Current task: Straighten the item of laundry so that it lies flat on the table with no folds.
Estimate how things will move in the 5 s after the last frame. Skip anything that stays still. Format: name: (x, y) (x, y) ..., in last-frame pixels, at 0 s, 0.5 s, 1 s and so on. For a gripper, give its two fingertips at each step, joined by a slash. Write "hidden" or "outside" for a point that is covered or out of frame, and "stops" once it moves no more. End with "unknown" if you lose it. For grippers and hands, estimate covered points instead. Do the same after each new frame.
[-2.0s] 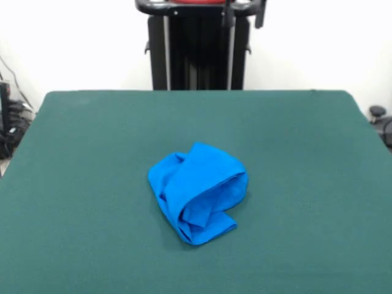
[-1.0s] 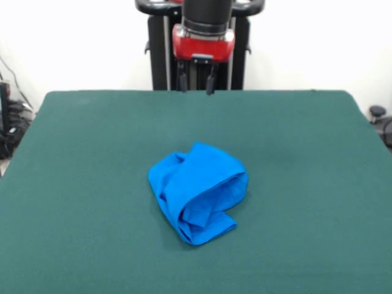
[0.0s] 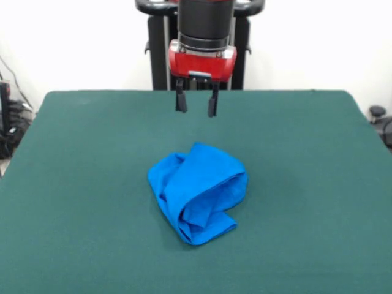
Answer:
gripper: (210, 118)/(186, 115) (204, 139)/(180, 134) (205, 163)/(182, 157) (200, 172)/(177, 167) (195, 177)/(173, 171) (173, 182)/(152, 175) (167, 193)/(146, 186) (176, 203)/(155, 196) (176, 206)/(155, 199) (175, 211)/(154, 205) (175, 212)/(153, 207)

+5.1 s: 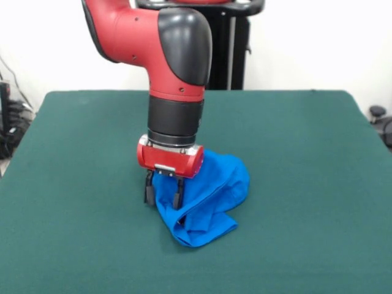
gripper: (175, 212)/(153, 207) (164, 210)/(164, 210) (164, 210)/(164, 210) (169, 205)/(167, 204) (181, 187)/(158, 181) (176, 180)/(154, 174) (188, 186)/(166, 179) (211, 179)/(187, 172) (211, 177)/(187, 170) (189, 199)/(167, 188) (191, 204)/(170, 192)

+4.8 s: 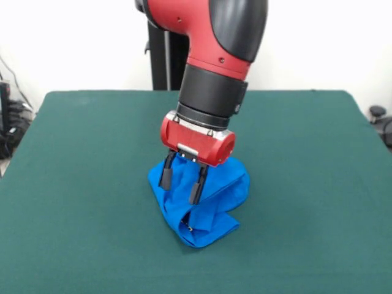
gripper: (190, 204)/(168, 193) (198, 202)/(177, 190) (215, 199)/(192, 187) (206, 215)/(183, 202) (201, 232)/(179, 218) (200, 238)/(179, 223) (189, 236)/(170, 221) (192, 232)/(172, 216) (183, 221)/(183, 221) (180, 220)/(180, 220) (164, 219)/(160, 216)

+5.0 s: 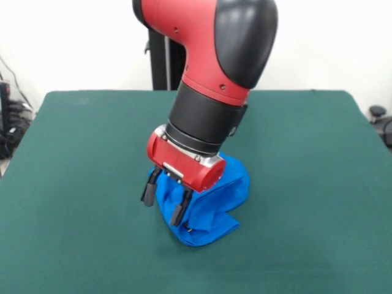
gripper: (166, 221)/(156, 213) (168, 225)/(146, 208) (177, 223)/(155, 208) (174, 228)/(152, 214) (174, 233)/(153, 219) (189, 228)/(167, 215) (198, 219)/(177, 208) (201, 229)/(179, 217) (202, 237)/(181, 226) stops

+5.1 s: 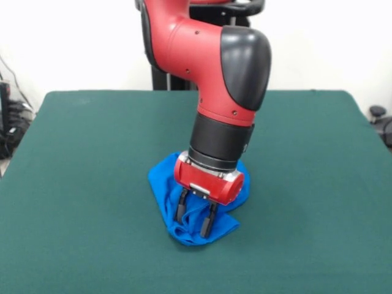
blue T-shirt: (198, 193) (198, 193) (198, 193) (199, 190) (195, 182) (190, 174) (189, 168) (190, 165) (190, 167) stops
gripper: (203, 238)/(182, 227) (191, 232)/(191, 232) (191, 232)/(191, 232) (193, 228)/(193, 228) (187, 210)/(187, 210) (171, 194)/(171, 194) (167, 185)/(167, 185) (171, 180)/(167, 177) (179, 178)/(161, 168) (179, 174)/(161, 164) (184, 182)/(166, 172)

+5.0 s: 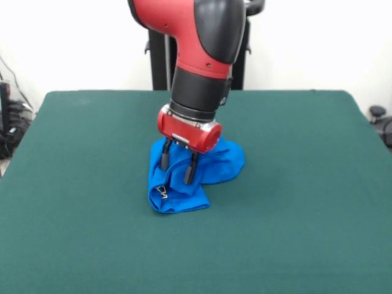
blue T-shirt: (190, 168) (191, 169) (191, 169) (192, 167) (206, 156) (215, 151) (215, 145) (225, 135) (240, 120) (238, 112) (243, 98)
gripper: (185, 184)/(167, 174) (192, 187)/(177, 180) (184, 184)/(184, 184) (183, 181)/(183, 181) (203, 158)/(203, 158) (212, 141)/(212, 141) (196, 135)/(196, 135) (212, 114)/(212, 114) (235, 87)/(235, 87) (225, 77)/(225, 77) (226, 56)/(226, 56)

